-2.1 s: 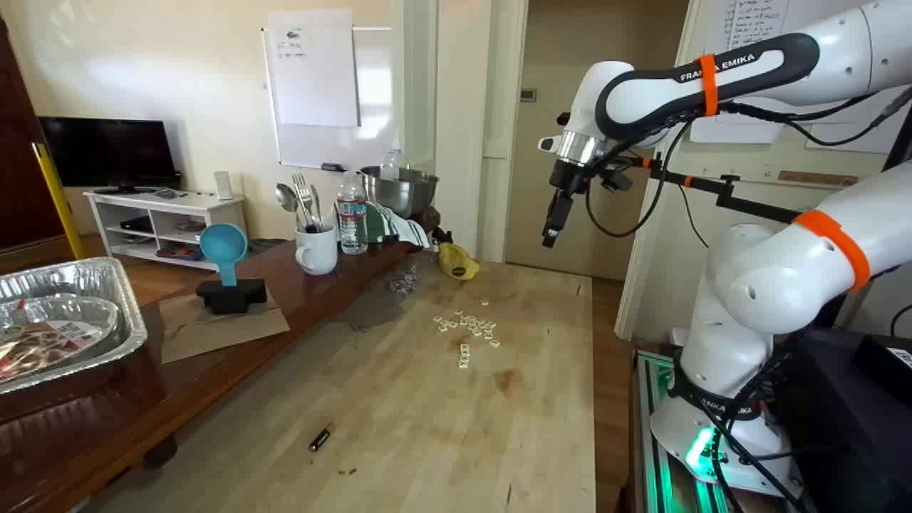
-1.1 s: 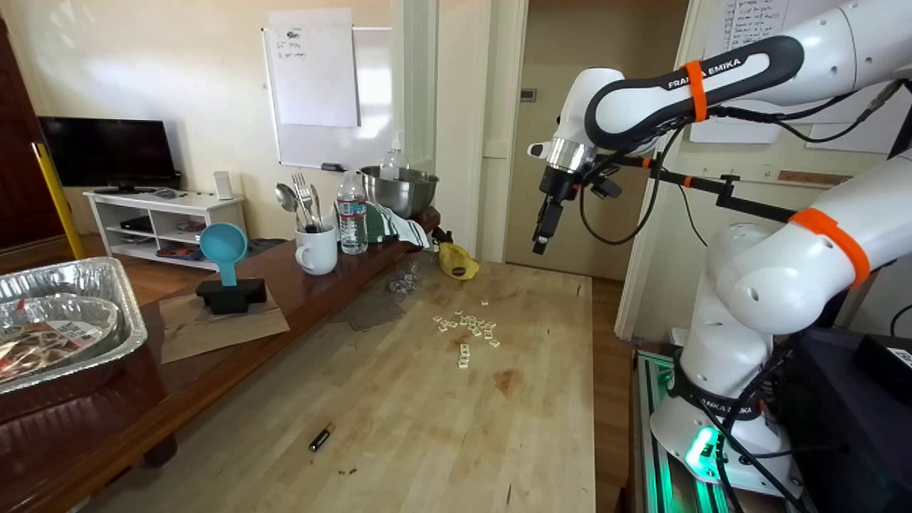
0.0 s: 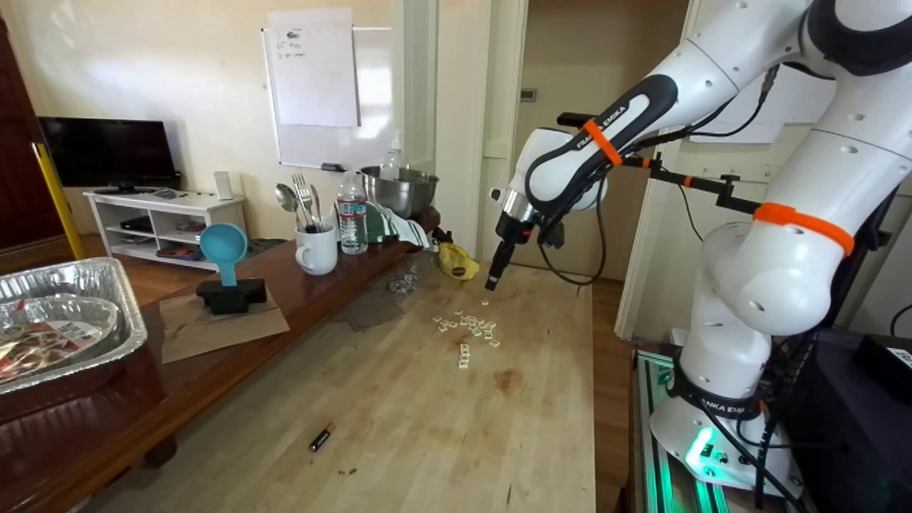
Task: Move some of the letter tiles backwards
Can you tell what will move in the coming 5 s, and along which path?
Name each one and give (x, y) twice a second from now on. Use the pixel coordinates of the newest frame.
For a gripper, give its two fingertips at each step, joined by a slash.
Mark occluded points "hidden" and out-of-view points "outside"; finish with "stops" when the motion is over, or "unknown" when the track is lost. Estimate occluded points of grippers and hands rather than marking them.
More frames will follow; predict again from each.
white letter tile: (437, 319) (437, 319) (437, 319) (437, 319) (437, 319) (437, 319) (435, 320) (432, 320) (425, 326) (417, 334) (410, 341)
gripper: (496, 274)/(490, 289) (494, 277)/(487, 292) (473, 277)/(462, 292) (453, 289)/(441, 302) (443, 306)/(439, 311) (439, 311)/(439, 311) (436, 316)/(436, 316) (432, 317)/(431, 317) (422, 324)/(422, 324) (414, 332)/(413, 332) (409, 337)/(408, 337)

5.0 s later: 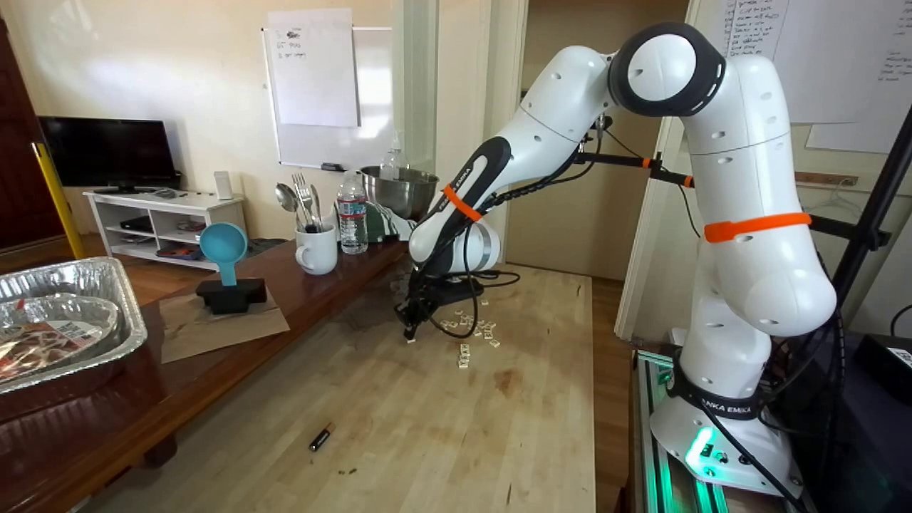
white letter tile: (477, 333) (477, 333) (477, 333) (477, 333) (477, 333) (477, 333) (477, 333) (476, 334) (472, 336) (454, 338) (438, 335)
gripper: (409, 337)/(408, 337) (408, 337)/(408, 337) (410, 333)/(410, 333) (427, 318)/(427, 318) (450, 321)/(450, 321) (466, 325)/(466, 325) (472, 330)/(472, 330) (476, 331)/(477, 331) (471, 333)/(472, 333) (455, 334)/(455, 334) (437, 332)/(437, 332)

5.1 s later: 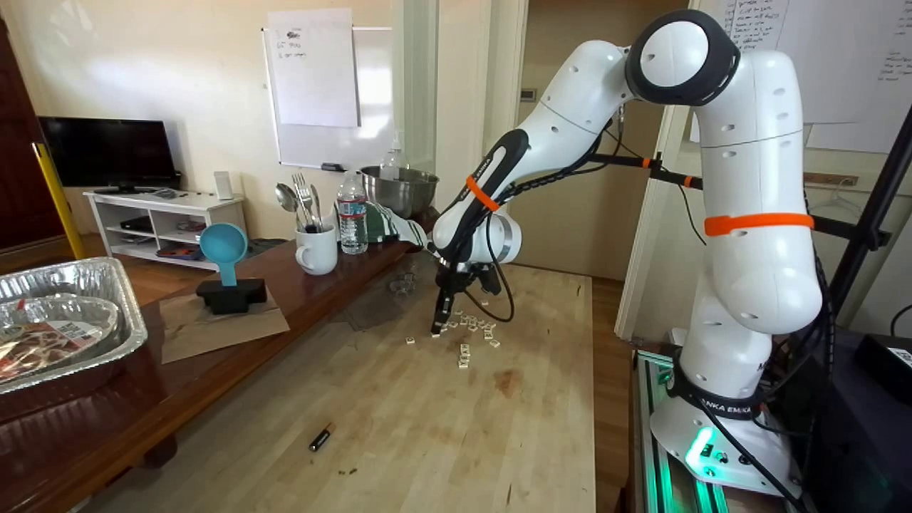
white letter tile: (436, 335) (427, 336) (421, 335) (417, 335) stops
gripper: (435, 332)/(435, 332) (426, 333)/(426, 333) (421, 331)/(421, 331) stops

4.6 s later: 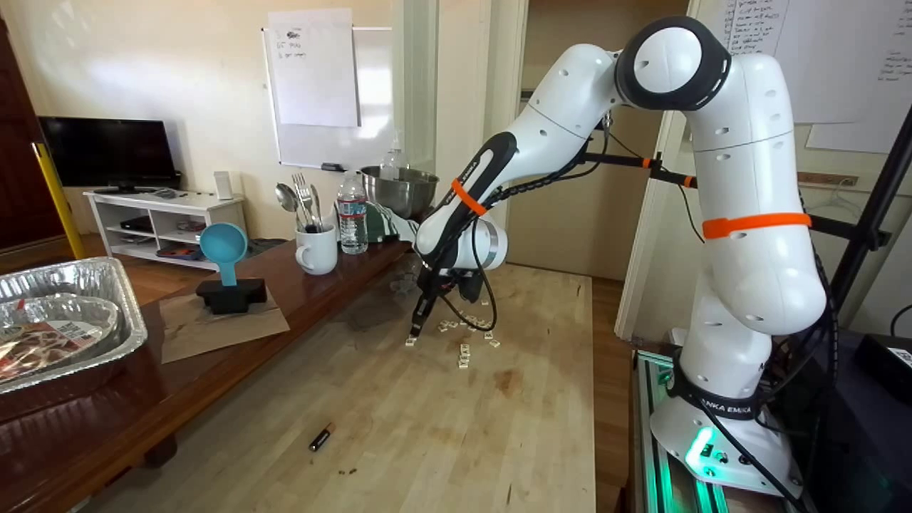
white letter tile: (453, 325) (453, 325) (453, 325) (453, 325) (453, 325) (454, 325) (455, 328) (452, 334) (442, 339) stops
gripper: (415, 334)/(415, 334) (421, 329)/(421, 329) (448, 324)/(448, 324) (453, 317)/(453, 317) (455, 319)/(455, 319) (457, 326)/(457, 326) (458, 328)/(458, 328) (458, 335)/(458, 335) (446, 340)/(446, 340) (438, 341)/(438, 342) (437, 337)/(437, 337)

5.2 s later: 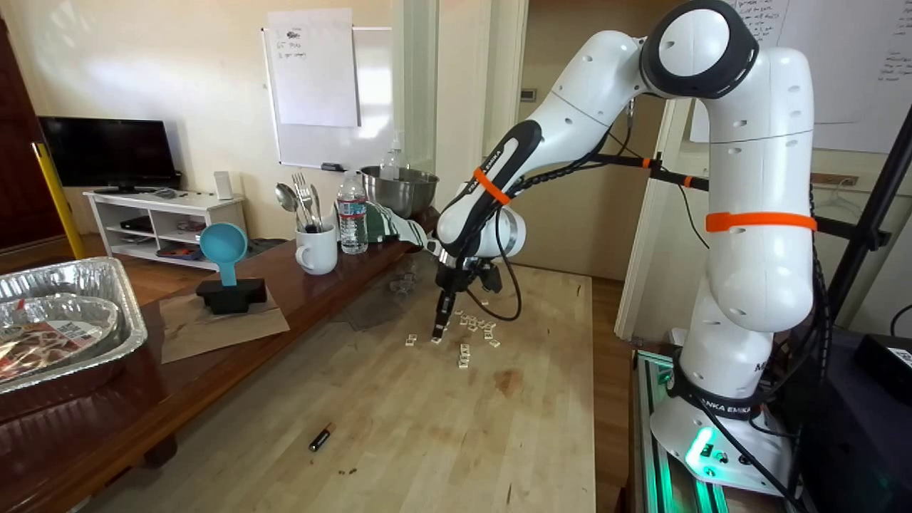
white letter tile: (436, 341) (436, 341) (436, 341) (436, 339) (430, 335) (426, 332) stops
gripper: (437, 336)/(437, 336) (439, 335)/(439, 335) (440, 336)/(440, 336) (440, 338)/(440, 338) (435, 333)/(435, 333) (430, 330)/(430, 330) (426, 330)/(426, 330) (423, 332)/(423, 332) (422, 329)/(422, 329) stops

